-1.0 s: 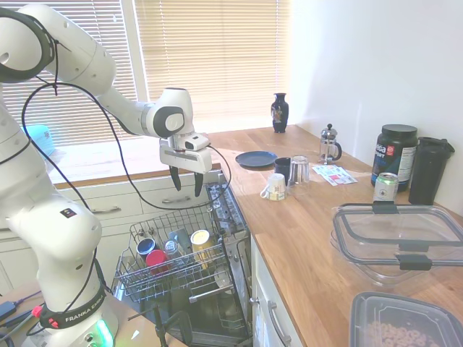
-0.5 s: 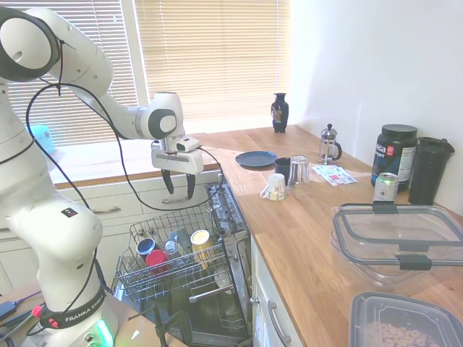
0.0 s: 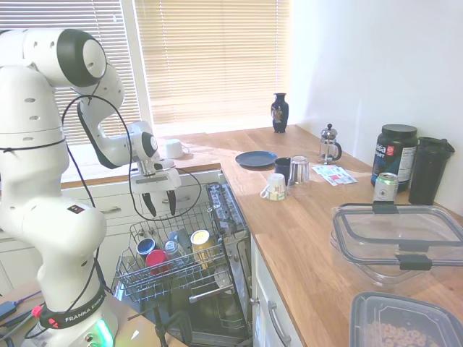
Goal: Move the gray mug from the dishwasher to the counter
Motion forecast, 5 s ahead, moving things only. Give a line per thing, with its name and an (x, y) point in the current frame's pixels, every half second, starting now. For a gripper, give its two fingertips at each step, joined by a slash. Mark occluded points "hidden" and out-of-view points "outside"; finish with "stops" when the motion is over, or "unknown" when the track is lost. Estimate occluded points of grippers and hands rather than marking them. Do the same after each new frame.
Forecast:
gray mug: (181, 240) (181, 240) (181, 240) (181, 240) (181, 240) (181, 240) (181, 240) (181, 240) (181, 232) (182, 213) (184, 193)
gripper: (174, 212)/(157, 214) (181, 225)/(165, 229) (179, 234)/(161, 239) (182, 237)/(165, 242) (189, 238)/(172, 244) (189, 243)/(171, 249) (188, 248)/(174, 253) (183, 248)/(177, 251) (180, 243)/(179, 244) (179, 228)/(177, 229) (180, 214)/(179, 214)

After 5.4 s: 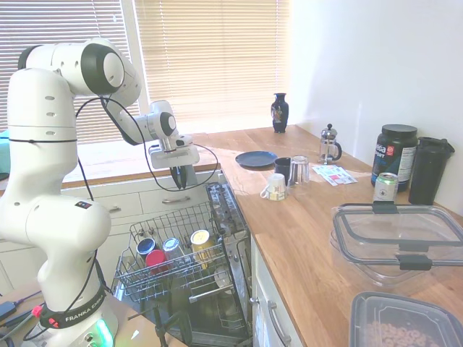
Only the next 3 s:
gray mug: (186, 176) (206, 175) (225, 174) (245, 173) (251, 174) (255, 175) (255, 175)
gripper: (183, 188)/(182, 188) (202, 171)/(201, 170) (224, 169)/(223, 169) (238, 182)/(237, 182) (244, 185)/(243, 185) (248, 185)/(246, 184) (245, 187)/(236, 184)

